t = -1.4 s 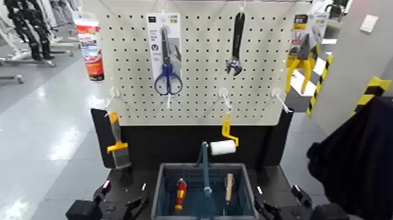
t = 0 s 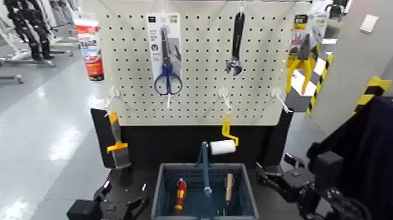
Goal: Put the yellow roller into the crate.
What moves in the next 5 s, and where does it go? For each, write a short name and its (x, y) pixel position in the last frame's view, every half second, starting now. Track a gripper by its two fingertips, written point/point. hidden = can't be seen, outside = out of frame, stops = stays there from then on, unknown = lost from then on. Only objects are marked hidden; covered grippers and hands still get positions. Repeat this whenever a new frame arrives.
robot's right gripper: (256, 168)/(285, 157) (249, 157)/(273, 142) (240, 148)/(260, 131) (231, 143)/(248, 126) (221, 138)/(233, 125) (223, 132)/(226, 129) (224, 130)/(225, 130) (225, 129)/(226, 128) (228, 132)/(229, 132) (225, 131)/(226, 131) (229, 128)/(229, 128)

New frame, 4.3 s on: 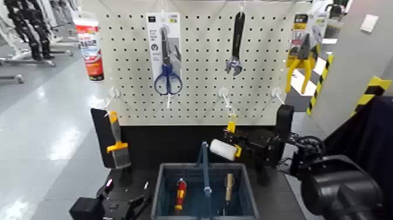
yellow paint roller: (227, 139) (229, 136) (236, 141) (235, 158) (223, 177) (208, 195) (196, 210) stops
robot's right gripper: (226, 133)/(226, 133) (226, 130)/(226, 129) (237, 132)/(237, 132) (236, 151)/(236, 150) (222, 168)/(223, 168) (215, 177)/(217, 174) (216, 183)/(228, 169) (227, 180)/(247, 162) (246, 176)/(276, 165) (257, 188)/(293, 181) (262, 197)/(300, 191)

